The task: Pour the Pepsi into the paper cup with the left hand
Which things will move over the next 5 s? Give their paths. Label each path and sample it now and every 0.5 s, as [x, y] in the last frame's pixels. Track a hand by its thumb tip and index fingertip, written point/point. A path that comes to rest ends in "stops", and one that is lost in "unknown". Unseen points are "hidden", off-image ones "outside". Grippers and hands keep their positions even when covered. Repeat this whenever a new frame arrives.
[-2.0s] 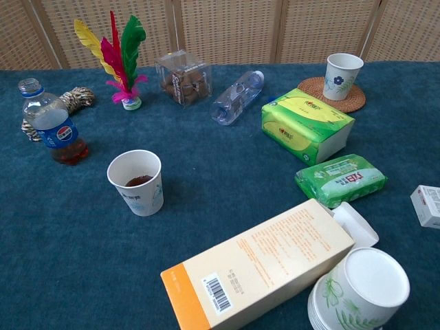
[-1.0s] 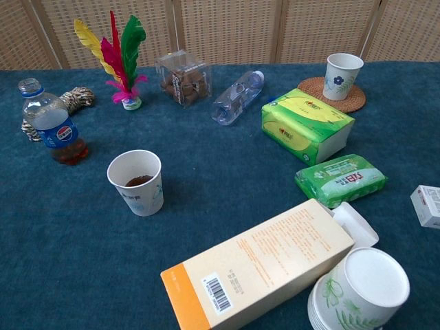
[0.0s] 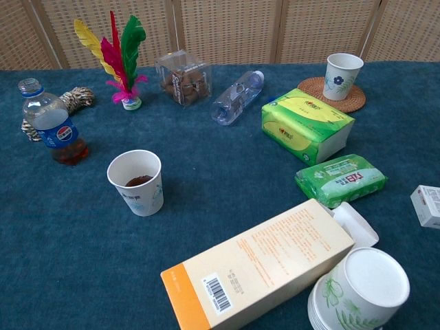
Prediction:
Pepsi bottle: [56, 127] [56, 127] [56, 127] [56, 127] [56, 127] [56, 127] [58, 127] [59, 124] [46, 117] [40, 111] [59, 106]
left robot hand: outside outside [1, 143]/[12, 83] [24, 144]/[30, 84] [42, 143]/[50, 87] [55, 145]/[62, 89] [61, 142]/[68, 90] [64, 135]/[69, 96] [50, 130]/[63, 96] [42, 129]/[66, 94] [57, 126]/[88, 92]

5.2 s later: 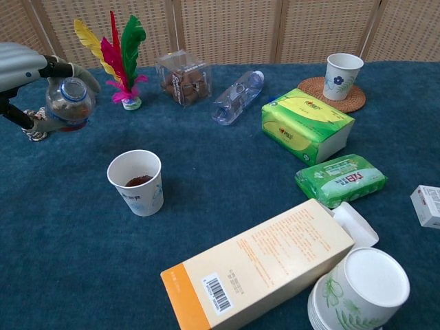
Pepsi bottle: [70, 103] [83, 105] [86, 117] [95, 118] [107, 114] [112, 114] [115, 117] [115, 120] [118, 123] [117, 120] [113, 119]
left robot hand: [67, 123]/[100, 91] [78, 124]/[114, 96] [82, 132]/[121, 110] [90, 131]/[132, 113] [99, 124]/[144, 111] [103, 120]/[148, 110] [104, 121]/[149, 114] [102, 122]/[148, 118] [104, 122]/[152, 120] [104, 119]/[151, 118] [100, 120]/[147, 116]

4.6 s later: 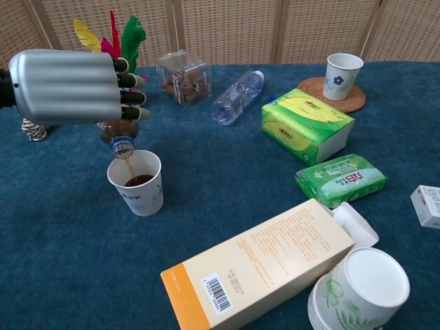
Pepsi bottle: [117, 120] [112, 119] [105, 117] [92, 106] [72, 91] [63, 93] [69, 107] [72, 119] [71, 127] stops
left robot hand: [103, 118]/[151, 117] [99, 121]/[146, 116] [94, 123]/[140, 112] [86, 121]/[125, 94] [74, 111]/[98, 74] [70, 109]/[81, 74] [74, 118]/[80, 87] [76, 128]/[76, 97] [71, 135]/[71, 95] [59, 141]/[57, 95] outside

